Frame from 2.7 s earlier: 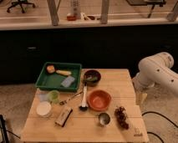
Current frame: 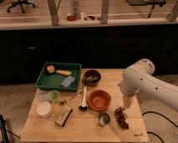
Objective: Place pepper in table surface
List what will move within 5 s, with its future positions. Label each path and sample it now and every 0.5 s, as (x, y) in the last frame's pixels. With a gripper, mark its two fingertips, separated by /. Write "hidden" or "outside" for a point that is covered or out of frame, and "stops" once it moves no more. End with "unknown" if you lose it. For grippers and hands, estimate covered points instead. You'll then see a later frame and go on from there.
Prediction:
robot's right gripper: (125, 107)/(118, 86) (119, 107)/(111, 87) (117, 107)/(109, 87) (115, 104)/(106, 84) (105, 96)/(97, 78) (101, 90)/(92, 73) (100, 85)/(91, 69) (98, 83)/(90, 68) (96, 82)/(88, 67) (95, 81)/(87, 66) (94, 80)/(87, 67)

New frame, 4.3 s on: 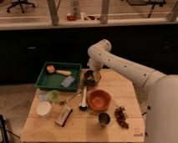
robot's right gripper: (95, 81)/(87, 67) (94, 79)/(87, 67) (94, 80)/(87, 67) (94, 81)/(87, 69) (94, 81)/(89, 72) (94, 81)/(89, 73) (93, 83)/(89, 74) (93, 85)/(88, 77) (91, 83)/(89, 80) (91, 81)/(90, 80) (91, 79)/(90, 78)

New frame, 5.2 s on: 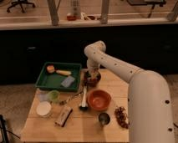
green pepper: (92, 75) (91, 73) (92, 72) (96, 73) (100, 74) (105, 76) (108, 78) (110, 81) (112, 85) (114, 88) (116, 91)
robot's right gripper: (90, 77)/(90, 76) (90, 74)/(89, 74) (90, 74)/(89, 73) (91, 74)/(91, 73) (98, 75)/(97, 74) (105, 77)/(104, 76) (107, 78)/(106, 77) (112, 81)/(111, 80) (114, 85)/(113, 84) (116, 88)/(115, 88) (118, 92)/(117, 91)

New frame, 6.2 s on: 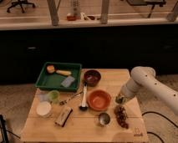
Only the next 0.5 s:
robot's right gripper: (119, 102)/(118, 101) (123, 105)/(116, 97)

